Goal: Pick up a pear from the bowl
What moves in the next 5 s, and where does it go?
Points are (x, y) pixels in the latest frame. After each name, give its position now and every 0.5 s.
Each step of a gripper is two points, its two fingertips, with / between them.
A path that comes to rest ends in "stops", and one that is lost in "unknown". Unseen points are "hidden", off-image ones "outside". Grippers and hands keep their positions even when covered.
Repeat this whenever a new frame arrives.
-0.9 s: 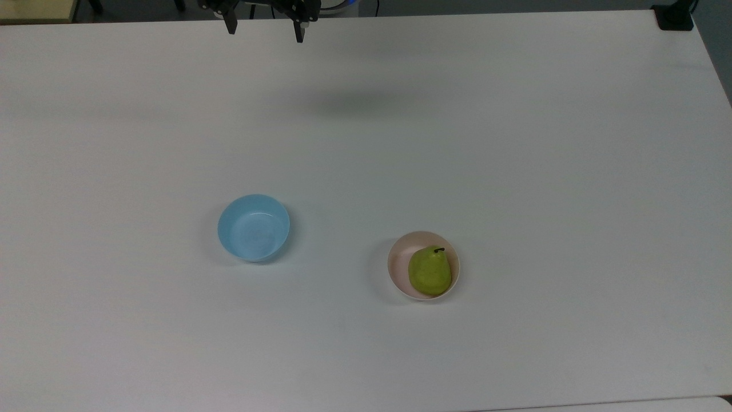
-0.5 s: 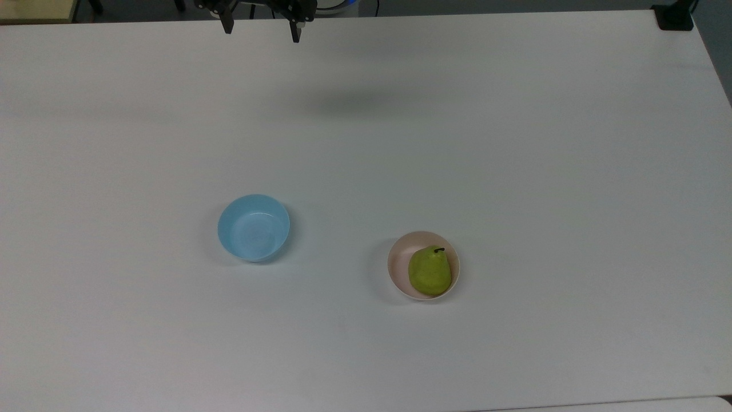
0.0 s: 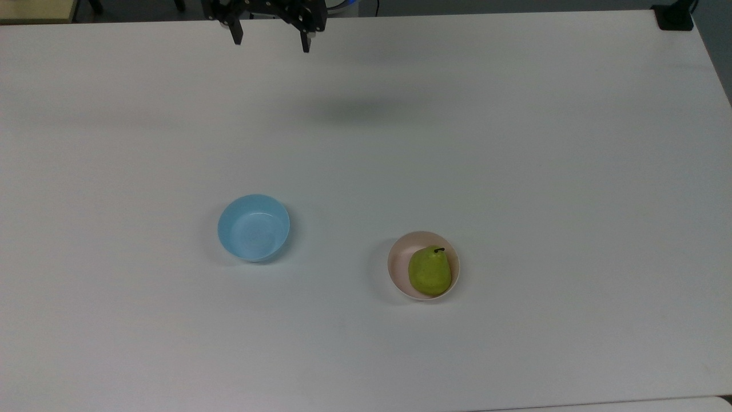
green pear: (430, 271) (430, 271) (430, 271) (429, 272) (428, 272) (429, 272) (418, 252) (357, 182) (324, 162) stops
gripper: (244, 42)/(306, 49) (311, 143)/(374, 146) (391, 230)/(450, 233) (394, 254)/(449, 258) (400, 264)/(446, 266) (408, 269)/(446, 269) (406, 256)/(448, 255) (339, 182)/(379, 176) (299, 157)/(336, 149) (302, 166)/(336, 158) (285, 136)/(338, 129)

